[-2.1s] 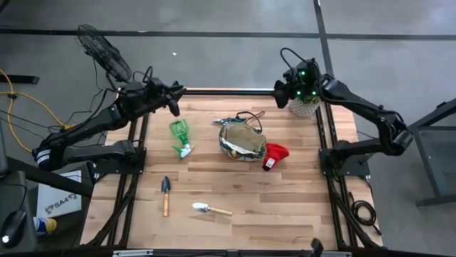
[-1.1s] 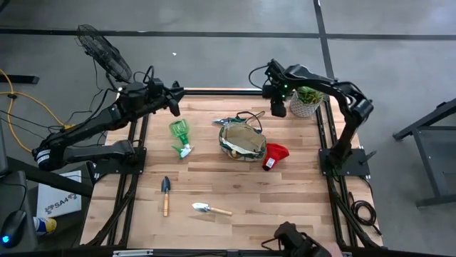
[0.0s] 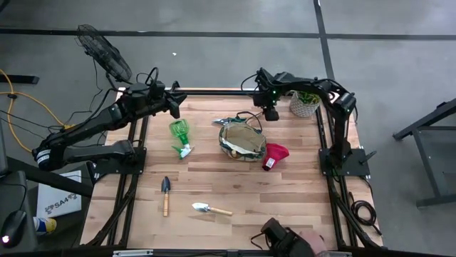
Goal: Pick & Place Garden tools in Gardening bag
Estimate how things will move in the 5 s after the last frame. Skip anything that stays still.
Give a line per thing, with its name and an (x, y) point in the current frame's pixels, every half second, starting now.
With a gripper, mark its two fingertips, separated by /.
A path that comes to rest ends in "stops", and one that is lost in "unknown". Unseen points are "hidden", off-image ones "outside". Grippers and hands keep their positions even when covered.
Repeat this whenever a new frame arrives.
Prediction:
pruning shears: (229, 121) (229, 121) (229, 121) (233, 120) (241, 115) (240, 111) (234, 106) (228, 101) (226, 99) (222, 102) (224, 103)
robot's left gripper: (184, 93)/(187, 95) (185, 94)/(187, 96) (184, 96)/(187, 97) (185, 95)/(187, 97) (185, 89)/(188, 92) (195, 83)/(197, 86) (202, 72)/(207, 80) (212, 67)/(218, 76) (218, 67)/(222, 77) (222, 73)/(225, 84) (222, 73)/(226, 82)
robot's right gripper: (262, 114)/(261, 109) (262, 118)/(261, 113) (264, 117)/(263, 115) (267, 108)/(267, 108) (263, 95)/(263, 95) (249, 91)/(249, 91) (235, 86)/(235, 86) (230, 78)/(230, 78) (227, 72)/(227, 72) (224, 74)/(224, 73) (223, 77)/(223, 77)

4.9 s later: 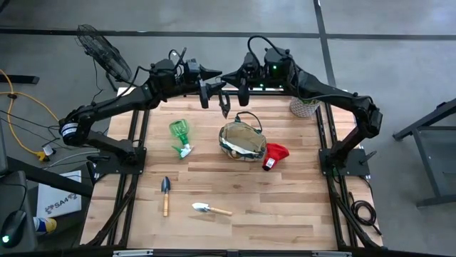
pruning shears: (224, 104) (220, 103) (217, 104) (214, 105) (212, 106) (213, 113) (216, 122) (218, 125) (222, 128) (224, 130) (224, 131)
robot's left gripper: (222, 73)/(226, 83) (223, 77)/(225, 82) (224, 80)/(224, 80) (223, 81)/(223, 81) (218, 85)/(218, 85) (218, 93)/(218, 93) (221, 104)/(221, 104) (223, 103)/(223, 103) (229, 107)/(229, 107) (233, 111)/(233, 111) (234, 111)/(234, 111)
robot's right gripper: (222, 77)/(222, 77) (223, 76)/(223, 76) (224, 77)/(224, 77) (227, 78)/(227, 77) (245, 72)/(248, 66) (252, 75)/(256, 69) stops

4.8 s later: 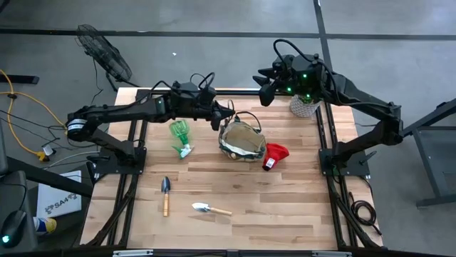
robot's left gripper: (235, 112)/(235, 112) (233, 116)/(233, 116) (230, 116)/(230, 116) (233, 122)/(233, 122) (232, 116)/(232, 116) (230, 120)/(230, 120) (231, 121)/(231, 122) (232, 116)/(234, 121) (220, 103)/(223, 108) (201, 105)/(204, 110) (184, 125)/(186, 131)
robot's right gripper: (253, 77)/(258, 72) (254, 78)/(258, 73) (254, 79)/(258, 73) (254, 79)/(259, 74) (254, 79)/(259, 74) (254, 80)/(259, 74) (254, 80)/(259, 75) (255, 82)/(260, 77) (261, 90)/(265, 85) (262, 91)/(266, 86) (267, 92)/(272, 86)

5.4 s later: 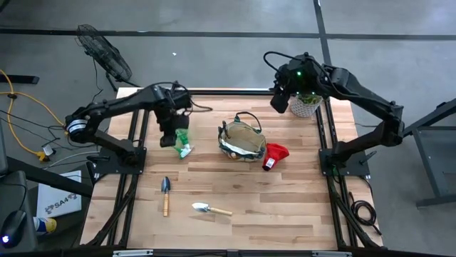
green spray bottle: (181, 137) (181, 137) (181, 137) (181, 137) (181, 137) (181, 137) (182, 136) (195, 126) (215, 111) (232, 118) (241, 128)
robot's left gripper: (175, 139)/(174, 145) (176, 143)/(172, 153) (179, 145)/(174, 155) (180, 145)/(175, 154) (182, 145)/(178, 154) (181, 149)/(180, 152) (181, 150)/(181, 151) (194, 140)/(194, 142) (222, 123)/(222, 125) (240, 126)/(239, 127) (247, 138)/(247, 139)

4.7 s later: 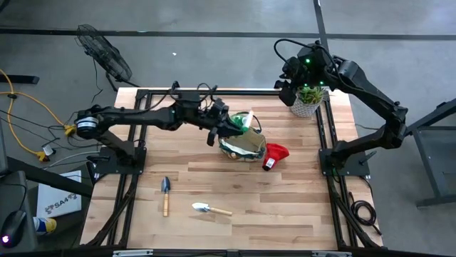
robot's left gripper: (243, 131)/(243, 132) (246, 140)/(246, 141) (244, 136)/(244, 137) stops
robot's right gripper: (276, 84)/(279, 78) (276, 84)/(279, 78) (275, 85)/(278, 79) (274, 87)/(277, 80) (269, 108)/(267, 102) (254, 115)/(252, 108) (252, 126)/(249, 119) (249, 129)/(245, 123) (252, 129)/(249, 123) (248, 133)/(244, 127) (247, 131)/(245, 129)

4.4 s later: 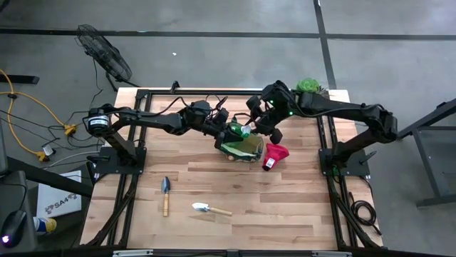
green spray bottle: (237, 131) (238, 131) (239, 132) (242, 133) (252, 136) (253, 136) (251, 137) (249, 137) stops
fabric gardening bag: (240, 143) (240, 143) (241, 142) (241, 141) (244, 138) (244, 138) (244, 138) (245, 138) stops
robot's left gripper: (243, 139)/(243, 140) (243, 139)/(243, 140) (243, 138)/(242, 142) (243, 137)/(242, 143) (240, 127)/(239, 135) (228, 103)/(228, 112) (224, 99)/(224, 107) stops
robot's right gripper: (248, 132)/(244, 126) (247, 131)/(245, 129) (247, 130)/(246, 128) (254, 130)/(253, 129) (261, 130)/(261, 128) (260, 131)/(260, 129) (257, 132)/(257, 130) (259, 134)/(258, 132) (259, 135)/(259, 130) (261, 137)/(261, 128) (257, 133)/(258, 124)

